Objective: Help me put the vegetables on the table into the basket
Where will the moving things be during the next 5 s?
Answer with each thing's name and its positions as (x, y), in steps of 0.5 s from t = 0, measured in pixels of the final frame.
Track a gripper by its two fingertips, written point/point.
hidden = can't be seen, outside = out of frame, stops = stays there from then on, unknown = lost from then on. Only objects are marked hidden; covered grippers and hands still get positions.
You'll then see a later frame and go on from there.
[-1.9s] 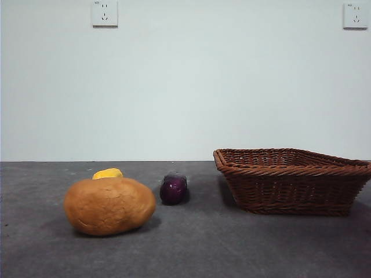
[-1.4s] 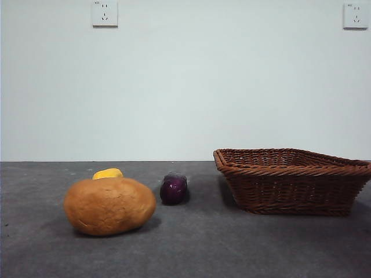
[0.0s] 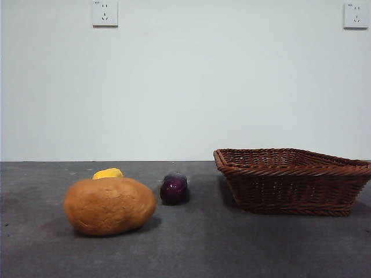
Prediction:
brown wicker basket: (293, 181) (293, 181) (293, 181) (293, 181) (293, 181) (295, 175) (306, 122) (313, 79) stops
yellow corn cob: (108, 178) (108, 178) (108, 178) (108, 178) (108, 178) (108, 178) (108, 178) (108, 178) (105, 178) (108, 168) (163, 73)
left gripper: outside outside outside (1, 162)/(8, 157) (8, 160)/(14, 156) (16, 147)/(31, 138) (46, 139)/(85, 125) (81, 173)/(126, 164) (87, 177)/(120, 173) (94, 165)/(116, 165) (144, 69)/(170, 61)
right gripper: outside outside (332, 102)/(370, 113) (302, 139)/(358, 147) (315, 162)/(340, 164) (324, 155)/(334, 154) (339, 94)/(348, 91) (359, 46)/(368, 43) (362, 43)/(370, 40) stops

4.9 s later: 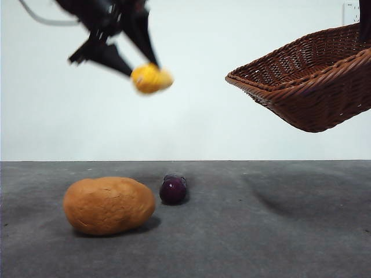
brown wicker basket: (315, 78) (312, 75) (299, 71) (301, 76) (306, 83) (312, 87) (312, 87) (310, 83) (304, 76) (286, 63) (293, 70)
yellow corn cob: (151, 79) (245, 29) (257, 51) (265, 85) (276, 93) (289, 97) (291, 97) (283, 91) (272, 84) (257, 77) (267, 83)
brown potato: (110, 206) (110, 206) (110, 206) (110, 206) (110, 206) (110, 206) (110, 206) (169, 113) (230, 16) (221, 30) (240, 64)
left gripper: (132, 75)/(158, 68) (228, 32)/(256, 14) (223, 47)/(252, 24) (150, 50)/(197, 28) (102, 90)/(136, 85) (103, 146)/(123, 159) (101, 206)/(120, 226) (154, 119)/(186, 117) (209, 27)/(254, 5) (201, 39)/(247, 24) (173, 48)/(228, 33)
right gripper: (363, 43)/(370, 41) (358, 42)/(367, 39) (334, 40)/(343, 36) (336, 41)/(346, 38) (344, 46)/(353, 43) (355, 49)/(365, 46) (356, 50)/(366, 47) (352, 49)/(361, 45) (343, 45)/(352, 41) (317, 32)/(327, 28) (327, 37)/(337, 33)

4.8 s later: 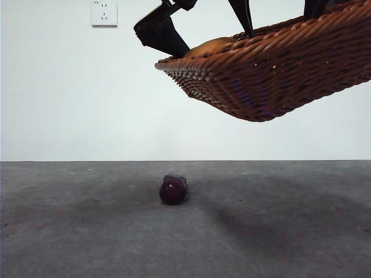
brown wicker basket: (278, 61) (317, 84) (322, 83) (322, 83) (322, 83) (319, 79) (304, 56) (294, 56) (297, 91) (295, 151) (292, 177)
yellow corn cob: (252, 76) (291, 93) (297, 93) (297, 93) (297, 93) (295, 89) (274, 69) (262, 71) (264, 101) (254, 151) (249, 172)
brown potato: (216, 57) (280, 76) (288, 77) (288, 77) (288, 77) (288, 78) hidden hidden (247, 86) (251, 138) (251, 160)
purple eggplant: (173, 189) (173, 189) (173, 189) (173, 189) (174, 182) (179, 148) hidden (282, 8) hidden (288, 167) hidden
left gripper: (192, 59)/(252, 38) (140, 33)/(190, 27) (149, 154)/(194, 150) (151, 167)/(198, 164) (158, 179)/(191, 178) (170, 142)/(192, 144) outside (263, 15)/(298, 1) (257, 17)/(296, 0) outside outside
right gripper: (306, 30)/(317, 27) (361, 48)/(370, 45) (369, 50)/(370, 47) (369, 50)/(370, 47) (368, 49)/(370, 46) (364, 46)/(368, 43) (340, 25)/(349, 22) (325, 22)/(335, 20) (327, 59)/(337, 57) (321, 127)/(330, 125) (317, 160)/(327, 159)

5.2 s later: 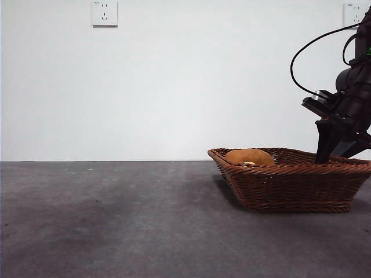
right gripper: (317, 164)/(326, 164) (312, 120)/(343, 132) outside outside outside outside (362, 22)/(370, 41) stops

